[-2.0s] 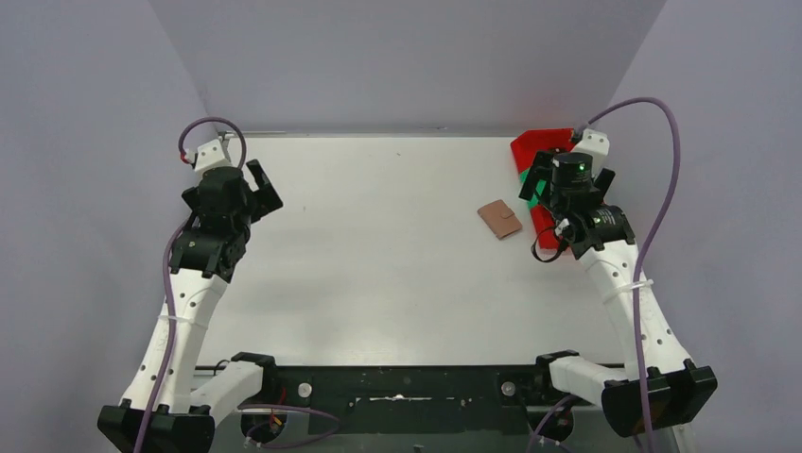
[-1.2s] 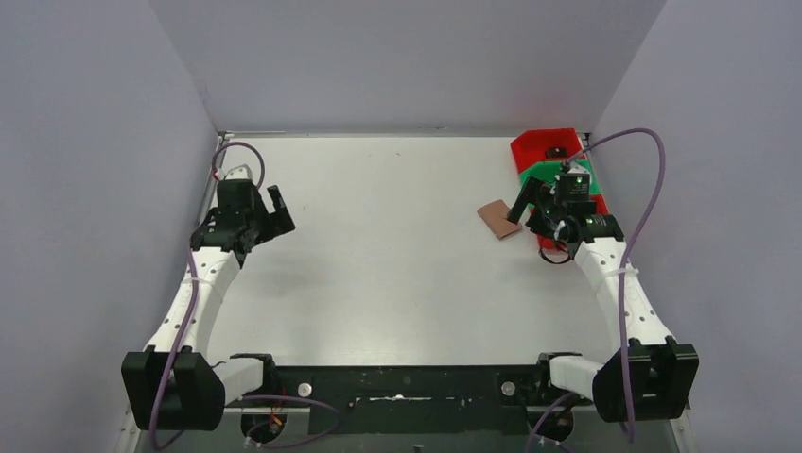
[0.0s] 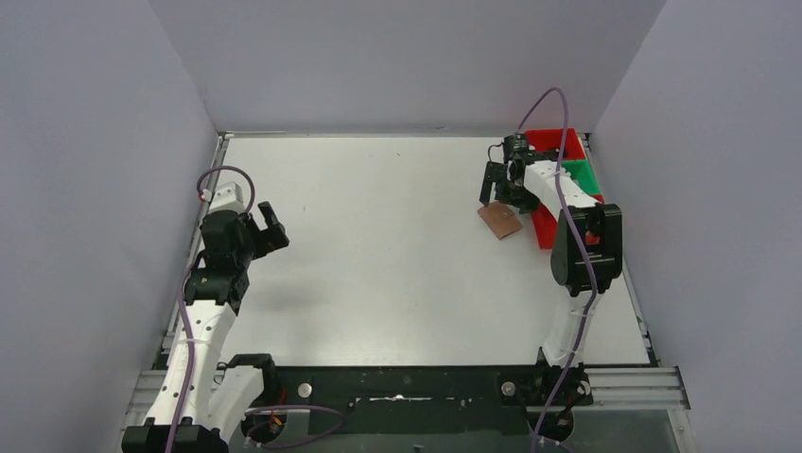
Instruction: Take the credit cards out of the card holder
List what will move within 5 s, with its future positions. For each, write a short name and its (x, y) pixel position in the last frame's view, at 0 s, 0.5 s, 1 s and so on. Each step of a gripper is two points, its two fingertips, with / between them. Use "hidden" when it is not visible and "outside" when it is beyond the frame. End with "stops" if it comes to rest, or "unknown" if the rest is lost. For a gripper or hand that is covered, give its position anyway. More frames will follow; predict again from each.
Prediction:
brown leather card holder: (500, 219) (488, 225) (452, 255) (451, 258) (419, 287) (406, 298) stops
right gripper: (484, 203)/(510, 208) (473, 218)/(500, 221) (453, 217)/(484, 219) (444, 246)/(473, 247) (412, 276)/(436, 273) (432, 214)/(462, 220) (519, 154)/(547, 158) (526, 149)/(554, 154) (535, 140)/(562, 146) (528, 146)/(554, 156) (523, 160)/(546, 175)

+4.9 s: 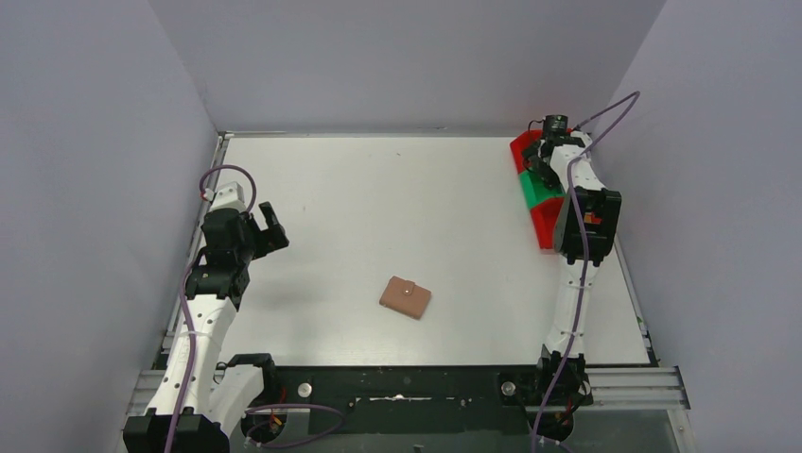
red and green three-bin tray: (561, 189) (554, 191) (524, 204) (488, 216) (457, 223) (432, 226) (417, 229) stops
right gripper: (525, 159)/(548, 174) (511, 168)/(533, 185) (474, 191)/(499, 209) (432, 214)/(459, 224) (402, 236)/(429, 240) (377, 240)/(406, 243) (364, 249)/(392, 246) (370, 244)/(399, 241) (394, 241)/(424, 241) (391, 249)/(420, 247) (388, 257)/(417, 254)

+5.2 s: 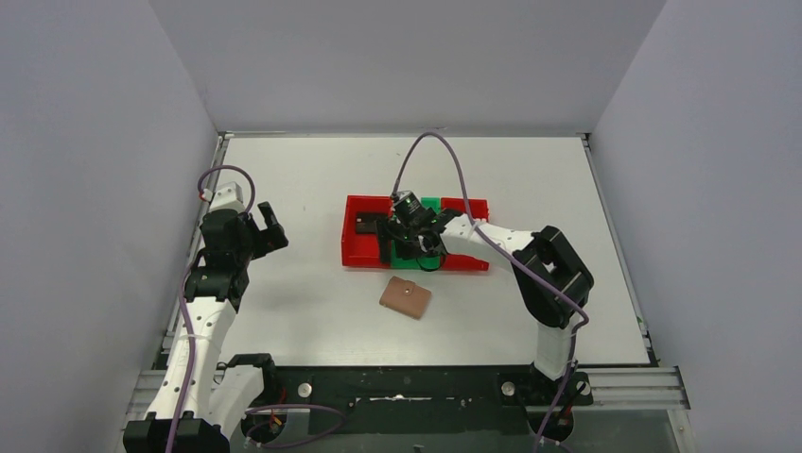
brown leather card holder: (406, 298) (406, 298) (405, 299) (397, 313) (387, 332) (384, 330) (380, 327) (383, 323) (385, 320) stops
left gripper: (233, 213)/(263, 203) (233, 213)/(263, 203) (234, 213)/(264, 203) (236, 214)/(265, 203) (242, 223)/(269, 209) (254, 245)/(277, 229) (284, 265)/(306, 252) (317, 280)/(335, 270) (345, 299)/(356, 292) (369, 318)/(374, 314) (371, 317)/(375, 313)
right gripper: (386, 262)/(415, 258) (393, 276)/(424, 271) (401, 299)/(429, 292) (394, 319)/(420, 313) (386, 342)/(411, 337) (382, 339)/(404, 334) (374, 336)/(393, 333) (384, 332)/(399, 330) stops

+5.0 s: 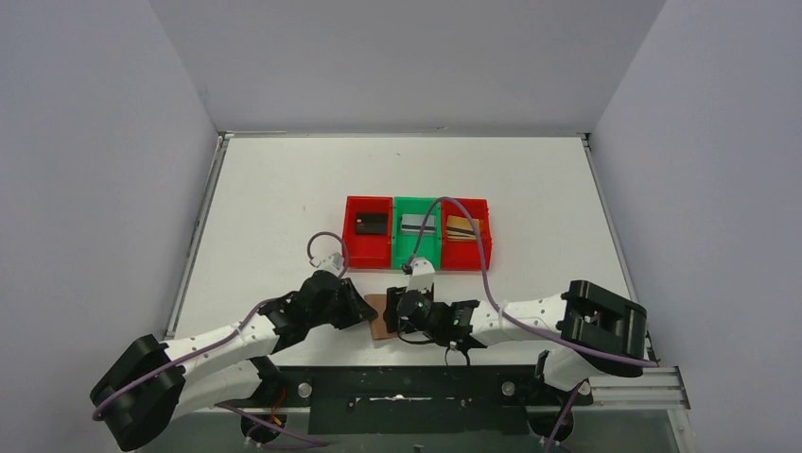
right gripper: (390, 330)/(403, 328) (388, 329)/(401, 327) (395, 328)/(400, 321) (405, 329)/(400, 312) (404, 329)/(400, 310) (402, 329)/(401, 308) (397, 325)/(398, 308) (396, 322)/(397, 312) (392, 328)/(393, 321) (391, 337)/(393, 332) (392, 344)/(396, 334)

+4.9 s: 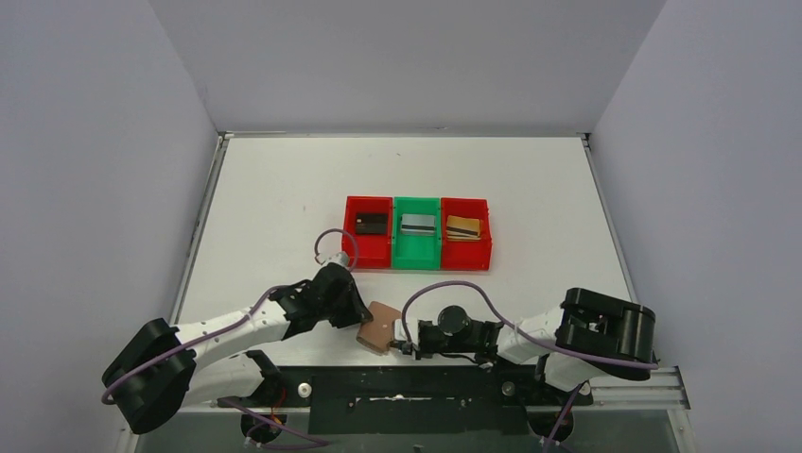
brown leather card holder: (378, 327) (377, 327) (374, 328) (372, 328) (372, 328) (372, 329) (370, 330) (370, 331) (371, 331) (376, 326) (386, 309)
left gripper: (368, 322)/(372, 318) (366, 319)/(370, 315) (345, 294)/(354, 288) (318, 265)/(341, 256) (298, 262)/(323, 252) (288, 264)/(314, 253) (292, 263)/(319, 255) (295, 263)/(323, 256) (301, 263)/(328, 257) (312, 265)/(337, 260) (336, 268)/(354, 266)
right gripper: (391, 345)/(393, 340) (396, 339)/(402, 317) (408, 314)/(420, 320) (403, 303)/(426, 320) (379, 312)/(399, 327) (373, 320)/(389, 334) (375, 324)/(387, 337) (377, 327)/(387, 336) (381, 328)/(387, 334) (387, 323)/(392, 326) (387, 297)/(393, 302)

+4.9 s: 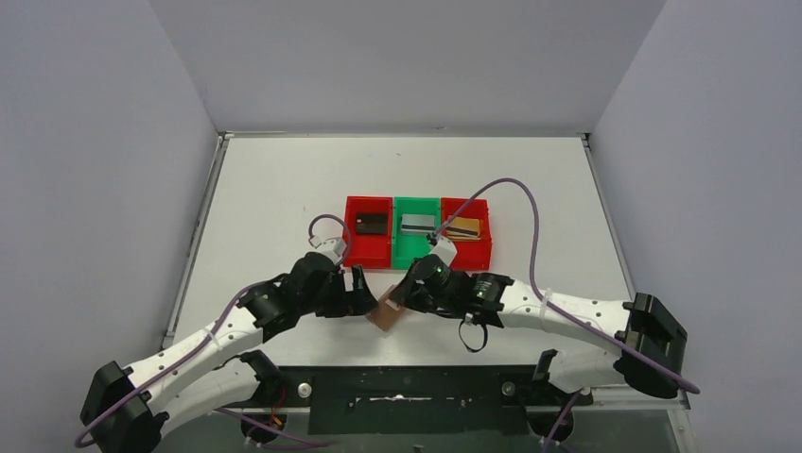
brown leather card holder: (388, 309) (372, 308) (382, 309) (393, 310) (403, 312) (395, 310) (387, 309) (383, 309) (382, 309) (392, 308) (400, 309)
left gripper: (340, 268)/(357, 267) (315, 268)/(335, 260) (323, 268)/(342, 262) (332, 269)/(350, 264) (341, 269)/(358, 266) (340, 269)/(357, 267) (331, 269)/(350, 265) (308, 269)/(327, 261) (298, 270)/(318, 261) stops
right gripper: (390, 298)/(395, 303) (374, 293)/(380, 298) (393, 299)/(399, 303) (413, 304)/(419, 308) (433, 310)/(438, 313) (422, 300)/(426, 304) (395, 294)/(399, 298) (349, 287)/(353, 293) (331, 287)/(338, 295) (338, 292)/(347, 301) (375, 290)/(389, 306)

